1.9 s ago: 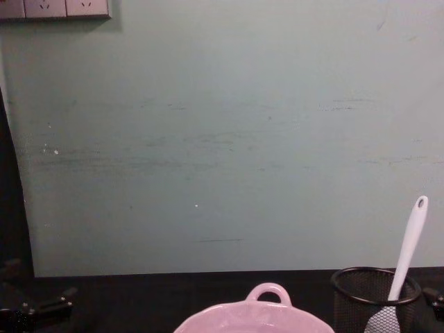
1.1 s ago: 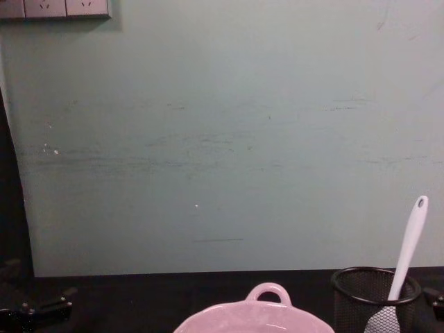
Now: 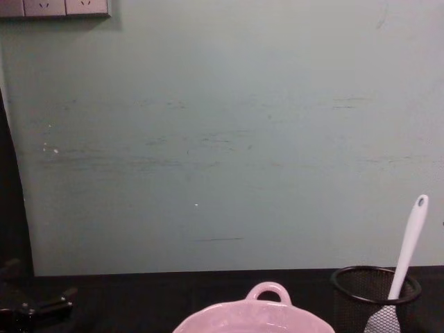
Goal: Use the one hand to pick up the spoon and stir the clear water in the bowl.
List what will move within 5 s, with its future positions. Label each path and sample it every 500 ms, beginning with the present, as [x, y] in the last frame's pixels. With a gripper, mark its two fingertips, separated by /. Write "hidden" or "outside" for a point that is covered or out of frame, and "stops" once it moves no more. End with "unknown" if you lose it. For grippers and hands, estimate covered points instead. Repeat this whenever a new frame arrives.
white silicone spatula: [400, 279] [400, 279] [400, 279] [400, 279] [399, 271] [398, 257] [398, 243] [393, 189] [340, 146] [280, 201] [257, 232]
robot's right gripper: outside [420, 210]/outside [395, 207]/[427, 230] [394, 207]/[423, 227] [402, 213]/[416, 223] [410, 217]/[414, 220] [406, 183]/[410, 185] [393, 118]/[397, 120] [340, 65]/[344, 66] [262, 122]/[266, 122] [246, 196]/[250, 194]

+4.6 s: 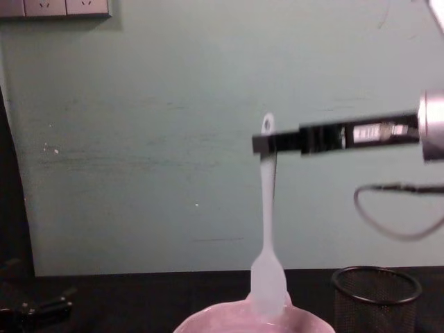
white silicone spatula: [268, 216] [254, 236] [241, 255] [262, 257] [253, 269] [226, 259] [255, 244] [283, 264] [243, 277] [230, 265] [263, 248]
robot's right gripper: [258, 143]/[262, 142] [238, 201]/[242, 199] [220, 193]/[225, 190] [252, 189]/[256, 185] [238, 193]/[243, 189] [213, 185]/[219, 183] [245, 179]/[251, 176] [271, 191]/[276, 187] [237, 198]/[242, 196] [210, 197]/[216, 195] [253, 180]/[259, 177]

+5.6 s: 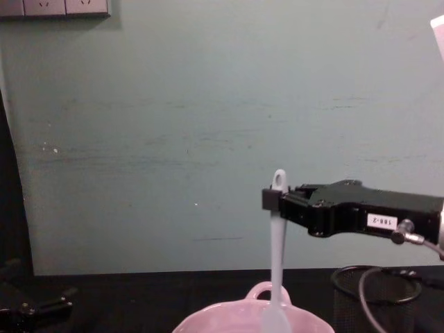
white silicone spatula: [277, 271] [240, 270] [261, 259] [279, 267] [280, 272] [278, 266] [277, 259] [270, 259] [263, 260] [255, 261] [272, 271]
robot's right gripper: [266, 198]/[272, 195] [225, 199]/[231, 196] [251, 191]/[257, 188] [279, 195]/[285, 192] [233, 208]/[239, 205] [217, 200]/[223, 197] [257, 191]/[263, 188] [255, 203]/[260, 200] [220, 199]/[226, 196] [241, 196]/[247, 192] [263, 200]/[269, 197]

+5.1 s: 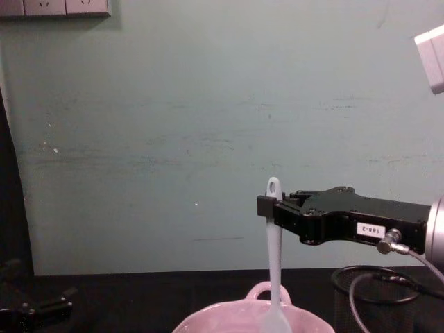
white silicone spatula: [275, 273] [234, 281] [241, 263] [263, 258] [277, 240] [285, 211] [322, 166] [362, 158] [380, 193] [388, 231] [387, 257]
robot's right gripper: [262, 204]/[267, 200] [223, 211]/[228, 208] [221, 199]/[227, 196] [260, 186]/[266, 182] [250, 194]/[256, 191] [273, 148]/[279, 147] [326, 82]/[332, 83] [373, 83]/[379, 84] [389, 114]/[394, 116] [393, 159]/[398, 161] [393, 181]/[398, 183]

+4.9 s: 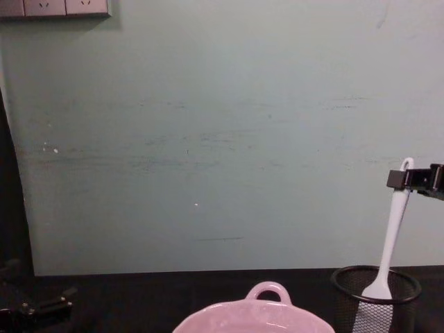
white silicone spatula: [388, 254] [386, 268] [384, 277] [384, 279] [386, 279] [391, 279] stops
robot's right gripper: [393, 178]/[398, 180] [391, 194]/[396, 196] [389, 203]/[394, 205] [390, 206]/[395, 208] [386, 205]/[396, 209] [376, 201]/[403, 212] [373, 200]/[408, 214] [390, 218]/[432, 214] outside outside outside

